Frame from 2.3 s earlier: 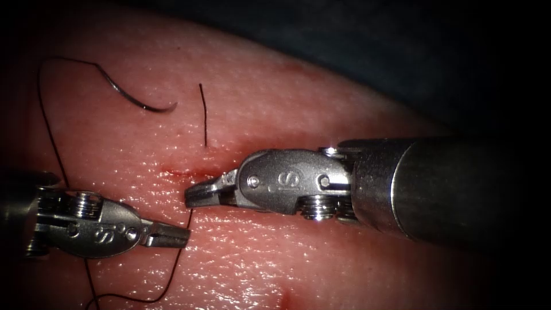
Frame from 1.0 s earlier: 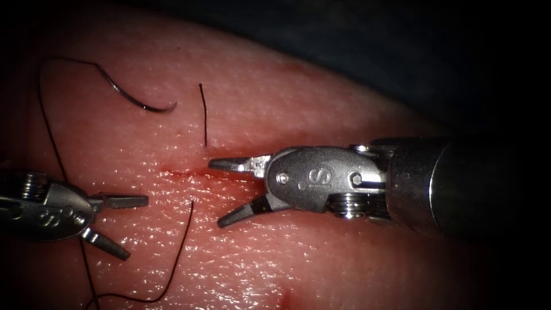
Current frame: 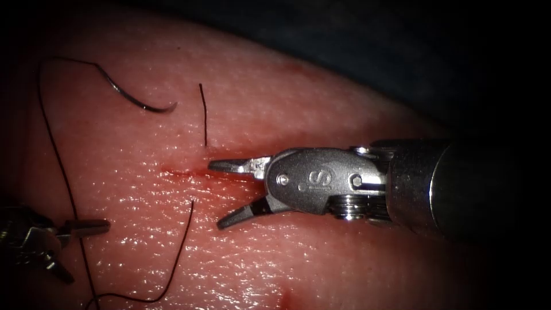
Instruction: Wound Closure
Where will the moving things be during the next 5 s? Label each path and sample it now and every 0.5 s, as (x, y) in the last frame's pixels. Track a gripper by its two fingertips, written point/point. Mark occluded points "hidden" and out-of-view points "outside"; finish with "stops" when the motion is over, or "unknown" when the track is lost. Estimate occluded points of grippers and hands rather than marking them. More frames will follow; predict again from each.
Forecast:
black suture thread: (117, 195) (117, 195) (118, 197) (117, 195) (115, 190) (115, 184) (117, 181) (119, 181) (122, 181) (126, 181) (132, 181)
left gripper: (109, 226)/(71, 280) (115, 254)/(77, 300) (112, 289)/(92, 309) (106, 285)/(100, 291) (110, 240)/(107, 249) (113, 185)/(110, 197) (114, 165)/(110, 178) (116, 169)/(113, 181) (119, 172)/(116, 185) (105, 170)/(96, 229) (92, 171)/(81, 278)
right gripper: (208, 165)/(218, 226) (208, 167)/(217, 227) (208, 169)/(216, 228) (208, 172)/(216, 231) (207, 175)/(216, 234) (202, 180)/(210, 240) (188, 177)/(191, 235) (168, 169)/(166, 222) (149, 160)/(142, 209) (167, 167)/(163, 196) (199, 177)/(197, 186)

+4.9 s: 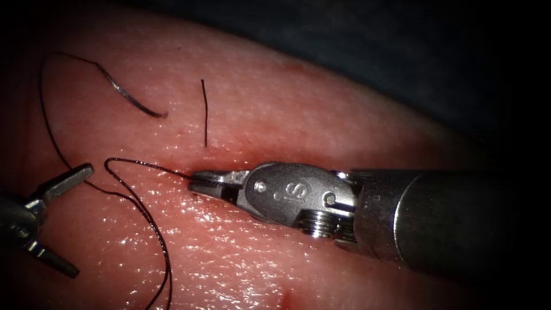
black suture thread: (129, 181) (144, 182) (151, 183) (152, 183) (152, 183) (157, 188) stops
left gripper: (91, 168)/(77, 274) (94, 181)/(98, 295) (135, 164)/(150, 288) (177, 133)/(200, 247) (190, 133)/(214, 229) (221, 176)/(227, 204) (207, 181)/(212, 252) (205, 180)/(218, 274) (217, 205)/(228, 294) (229, 239)/(228, 307) (222, 245)/(224, 307)
right gripper: (190, 177)/(189, 186) (231, 178)/(230, 187) (252, 181)/(250, 191) (256, 184)/(254, 194) (259, 184)/(256, 195) (261, 183)/(259, 193) (262, 179)/(260, 189) (262, 178)/(260, 189) (265, 173)/(263, 183) (266, 167)/(263, 178) (266, 166)/(263, 177)

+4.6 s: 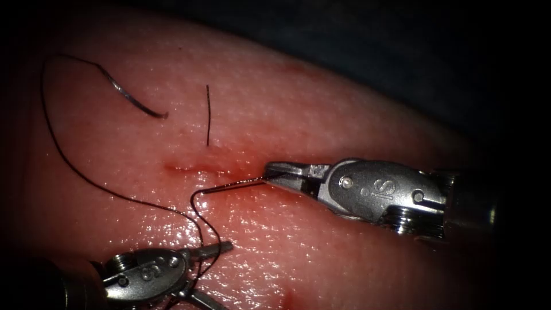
black suture thread: (158, 189) (156, 189) (154, 188) (145, 186) (136, 184) (135, 182) (134, 181) (137, 181) (139, 182) stops
left gripper: (232, 245)/(227, 309) (220, 244)/(224, 306) (204, 242)/(209, 282) (168, 232)/(168, 242) (131, 221)/(131, 232) (126, 217)/(126, 230) (121, 213)/(121, 228) (131, 214)/(132, 228) (141, 214)/(142, 228) (143, 215)/(144, 228) (107, 189)/(117, 273)
right gripper: (266, 166)/(263, 177) (266, 166)/(263, 177) (266, 166)/(263, 177) (265, 167)/(262, 178) (261, 164)/(257, 184) (252, 154)/(245, 195) (244, 143)/(232, 206) (232, 138)/(222, 209) (222, 153)/(218, 189) (214, 167)/(211, 184) (220, 169)/(217, 184)

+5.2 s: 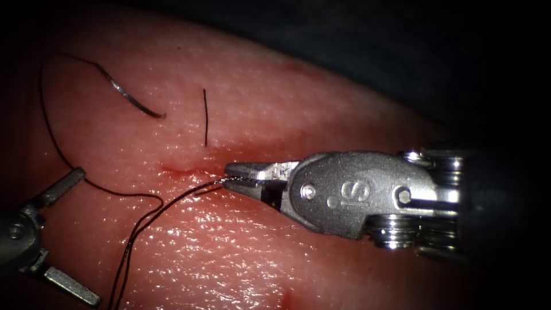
left gripper: (84, 171)/(99, 302) (142, 169)/(162, 300) (170, 202)/(183, 299) (190, 245)/(193, 298) (168, 253)/(169, 300) (150, 273)/(151, 298) (126, 260)/(126, 273) (113, 230)/(113, 243) (111, 207)/(111, 220) (109, 185)/(110, 196) (105, 180)/(105, 192)
right gripper: (226, 168)/(223, 183) (226, 166)/(224, 182) (231, 161)/(229, 177) (237, 155)/(234, 170) (240, 154)/(238, 169) (245, 157)/(242, 172) (242, 175)/(240, 189) (245, 179)/(241, 204) (254, 171)/(248, 213) (264, 163)/(255, 222) (281, 140)/(270, 204)

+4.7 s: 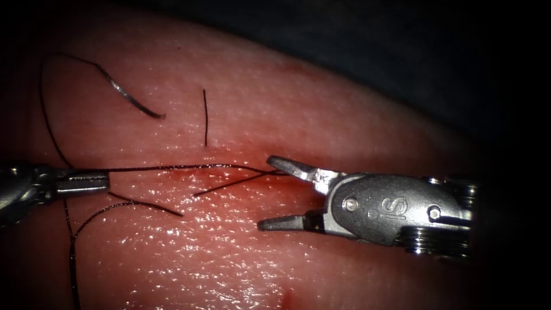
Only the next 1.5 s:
left gripper: (108, 176)/(109, 187) (102, 183)/(103, 195) (102, 193)/(102, 206) (115, 195)/(115, 209)
right gripper: (268, 159)/(257, 226) (289, 127)/(278, 190) (290, 111)/(285, 138) (262, 114)/(260, 124)

